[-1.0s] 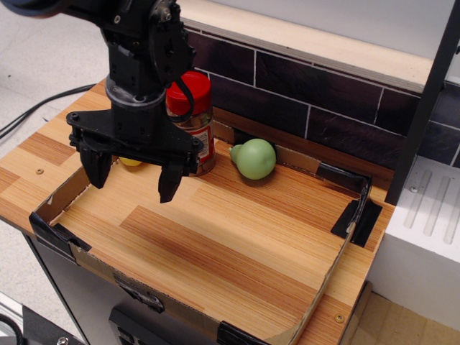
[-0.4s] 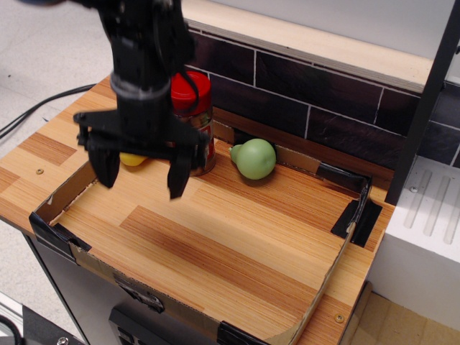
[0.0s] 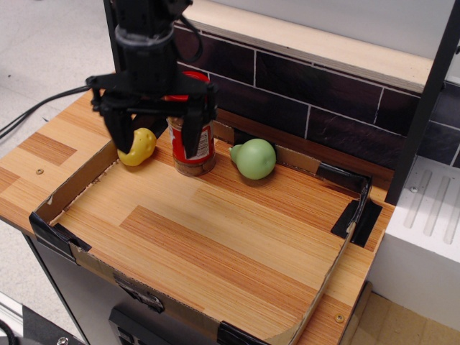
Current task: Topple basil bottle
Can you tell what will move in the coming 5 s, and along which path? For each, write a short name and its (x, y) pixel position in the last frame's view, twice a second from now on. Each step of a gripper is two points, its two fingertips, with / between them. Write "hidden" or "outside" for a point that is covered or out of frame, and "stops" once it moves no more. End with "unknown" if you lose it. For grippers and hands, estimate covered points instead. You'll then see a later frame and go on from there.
red-capped basil bottle: (190, 125) (190, 125) (190, 125) (190, 125) (191, 124) (197, 157) (203, 190) (248, 264) (242, 267) (230, 261) (231, 259)
black robot gripper: (125, 152)/(190, 157) (143, 131)/(207, 132) (154, 112)/(216, 110) (157, 112)/(217, 109) (159, 111)/(218, 108) (161, 139)/(224, 136) (164, 168)/(229, 165) (200, 239)/(271, 225) (193, 244)/(257, 221) (182, 239)/(244, 220) (183, 227)/(247, 211)

